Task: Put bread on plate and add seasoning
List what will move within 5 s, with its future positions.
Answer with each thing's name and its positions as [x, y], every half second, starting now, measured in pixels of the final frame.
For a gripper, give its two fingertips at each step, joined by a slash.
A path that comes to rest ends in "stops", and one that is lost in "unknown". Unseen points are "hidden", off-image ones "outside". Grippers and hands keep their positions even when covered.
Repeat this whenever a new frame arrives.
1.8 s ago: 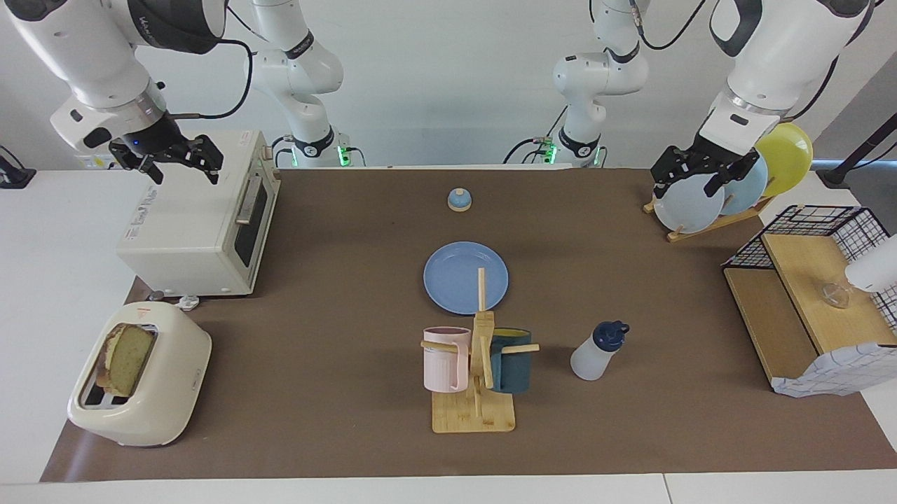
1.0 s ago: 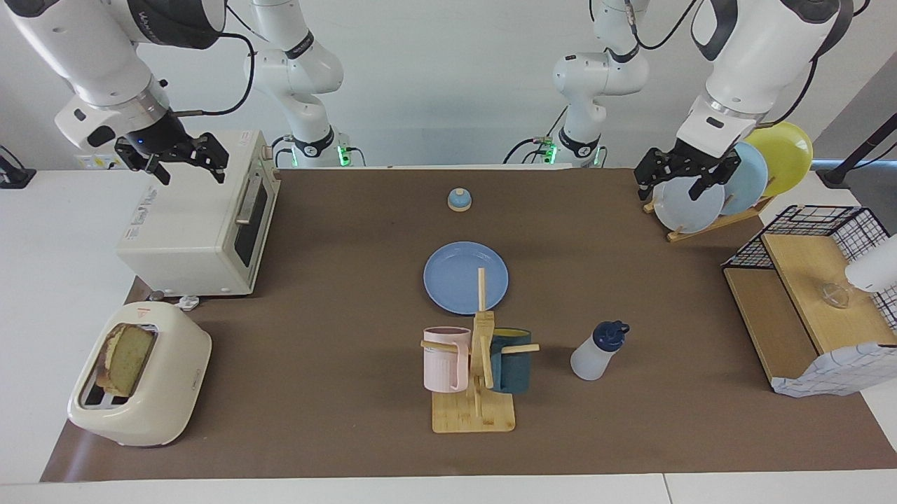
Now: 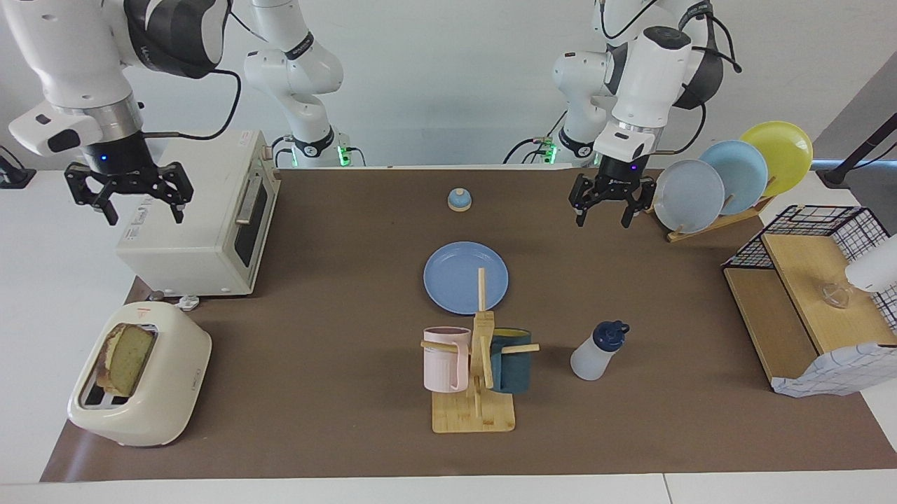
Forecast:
slice of bread: [125, 363] [125, 363] [125, 363] [125, 363] [124, 363] [120, 359] [122, 341] [166, 298] [278, 254] [406, 244] [457, 250]
robot's left gripper: [579, 233]/[620, 233] [574, 251]/[613, 253] [563, 273]/[601, 276] [563, 293]/[601, 295] [565, 301]/[603, 303] [568, 315]/[606, 317] [577, 331]/[616, 331] [575, 339]/[615, 338] [578, 349]/[617, 347] stops
robot's right gripper: [96, 242]/[161, 239] [66, 294]/[131, 290] [85, 326]/[141, 322] [87, 329]/[137, 326] [100, 336]/[135, 333] [112, 336]/[118, 336] [109, 304]/[115, 303] [189, 236]/[194, 235] [333, 221]/[336, 220] [406, 221]/[409, 220] [463, 235]/[465, 235]

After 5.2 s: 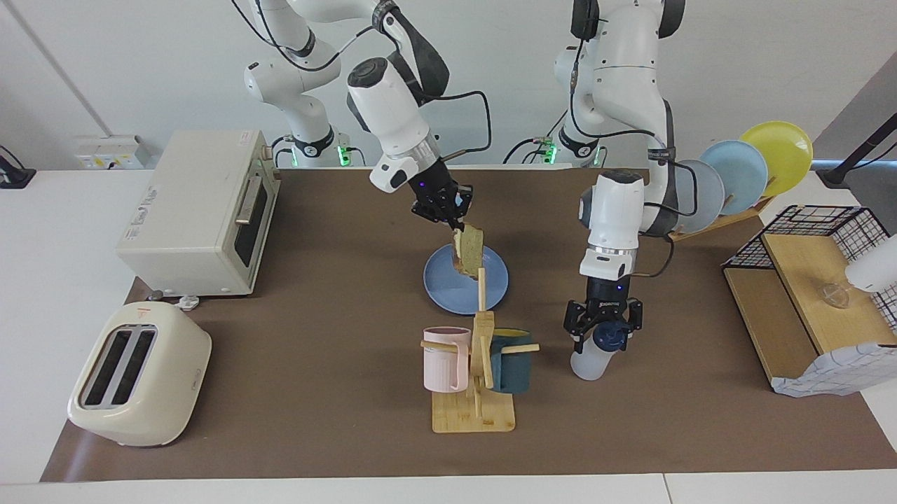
slice of bread: [469, 251] [477, 265] [472, 269] [464, 275] [452, 281] stops
seasoning bottle with blue cap: [597, 351] [598, 353] [597, 353] [597, 353] [599, 355] [606, 356] [618, 341] [624, 319] [604, 260] [573, 185] [549, 145]
robot's left gripper: [583, 355]/[622, 352] [586, 359]/[625, 355] [585, 359]/[624, 355] [585, 360]/[618, 357] [590, 363]/[610, 361] [605, 364]/[622, 362] [613, 353]/[631, 352] [615, 316]/[635, 315] [596, 257]/[617, 260] [561, 187]/[580, 194] [541, 146]/[555, 157]
robot's right gripper: [471, 242]/[474, 241] [469, 245]/[472, 245] [458, 251]/[461, 251] [442, 262]/[444, 262] [435, 264]/[438, 264] [432, 262]/[435, 261] [422, 259]/[443, 258] [415, 250]/[449, 247] [410, 241]/[447, 235] [395, 215]/[431, 209] [417, 188]/[446, 183]

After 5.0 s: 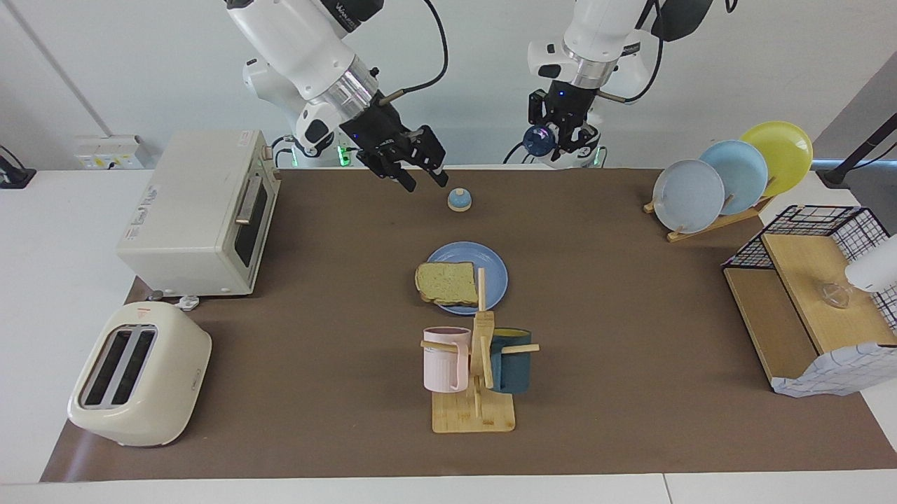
robot's left gripper: [541, 147]/[556, 158] [534, 138]/[546, 151] [531, 136]/[540, 148] stops
robot's right gripper: [416, 189]/[446, 184] [462, 158]/[487, 154] [482, 126]/[503, 120] [493, 123]/[514, 116] [499, 126]/[515, 121] [502, 124]/[510, 122] [505, 123]/[505, 123] [493, 126]/[517, 119] [503, 125]/[506, 124] [503, 125]/[504, 125] [492, 133]/[494, 132]

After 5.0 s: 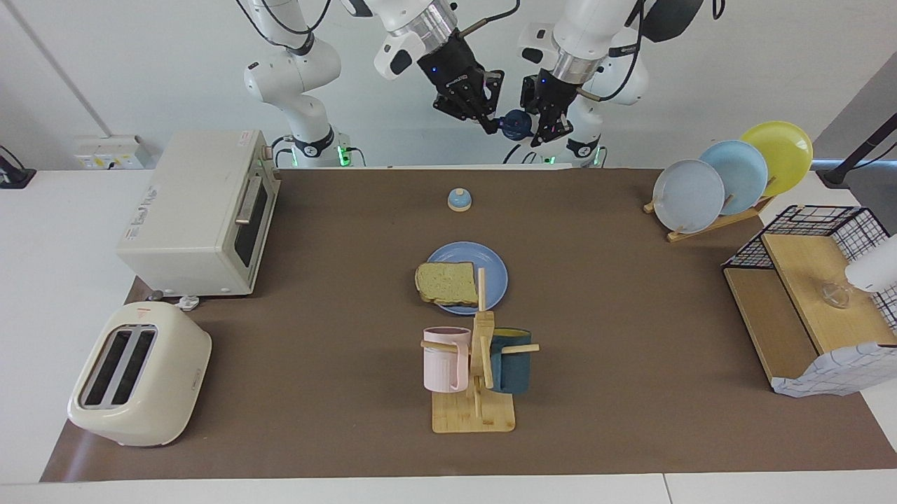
seasoning bottle with blue cap: [541, 136] [541, 136] [540, 139] [538, 147] [534, 169] [527, 203] [515, 220] [515, 224] [520, 229] [533, 235] [562, 248]
robot's left gripper: [527, 131]/[535, 144] [527, 131]/[535, 144] [527, 132]/[535, 144] [528, 143]/[537, 154] [525, 179]/[534, 189] [516, 218]/[524, 228] [508, 222]/[515, 231] [506, 226]/[511, 235] [516, 230]/[521, 239] [542, 243]/[546, 251] [564, 253]/[570, 261]
robot's right gripper: [491, 133]/[493, 133] [479, 138]/[498, 133] [406, 173]/[450, 162] [276, 202]/[323, 197] [203, 176]/[255, 178] [180, 182]/[232, 185] [184, 174]/[235, 176] [180, 183]/[232, 186] stops

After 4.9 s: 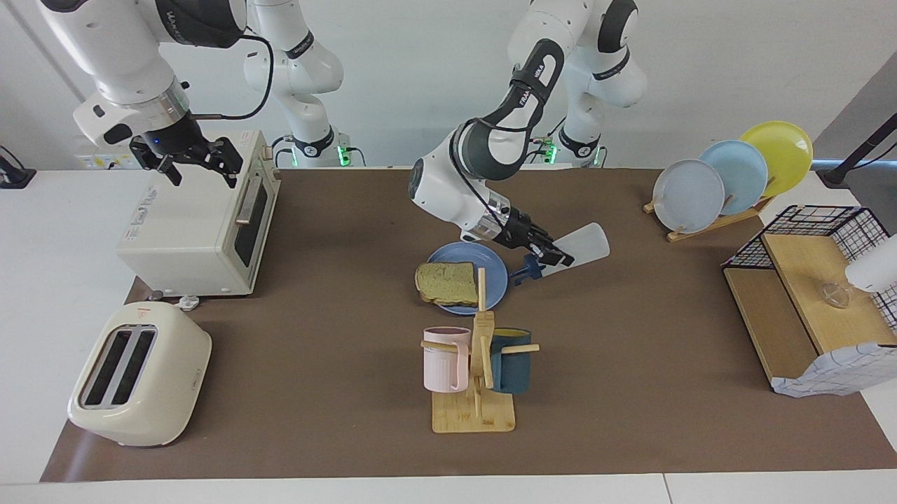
seasoning bottle with blue cap: [569, 251] [530, 237] [507, 221] [544, 242] [558, 254] [507, 227] [520, 232] [575, 262] [589, 275] [629, 265] [654, 267]
robot's left gripper: [566, 254]/[572, 262] [528, 239]/[532, 247] [506, 222]/[508, 230] [556, 252]/[561, 260] [557, 256]/[563, 265] [507, 230]/[509, 238] [517, 233]/[521, 242] [570, 265]/[578, 273] [593, 278]/[606, 283] [622, 267]/[640, 269] [643, 273]/[662, 272]

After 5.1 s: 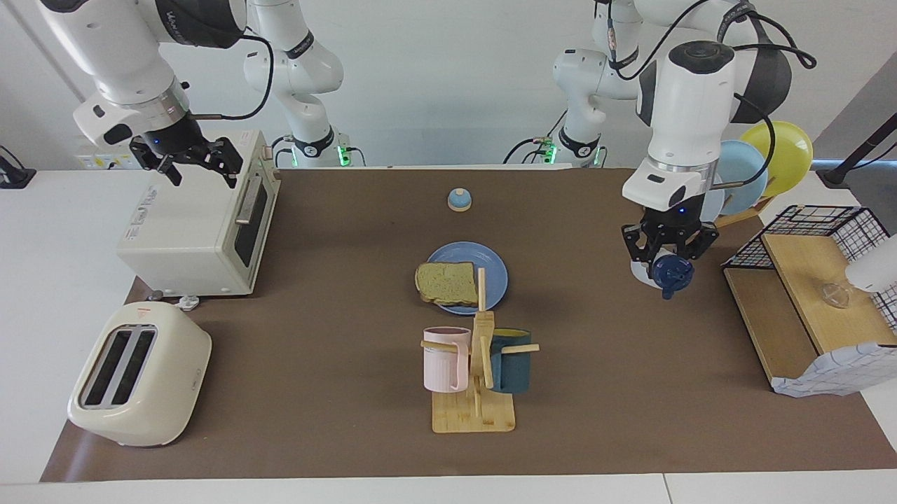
seasoning bottle with blue cap: [660, 267] [653, 286] [641, 292] [623, 304] [608, 318] [601, 319] [598, 321] stops
robot's left gripper: [652, 275]/[671, 274] [650, 294]/[668, 292] [637, 298]/[653, 298] [616, 314]/[631, 315] [604, 324]/[619, 326] [598, 325]/[613, 327] [595, 327]/[610, 328] [589, 326]/[613, 328] [580, 319]/[620, 323] [579, 311]/[618, 315] [580, 288]/[619, 293]

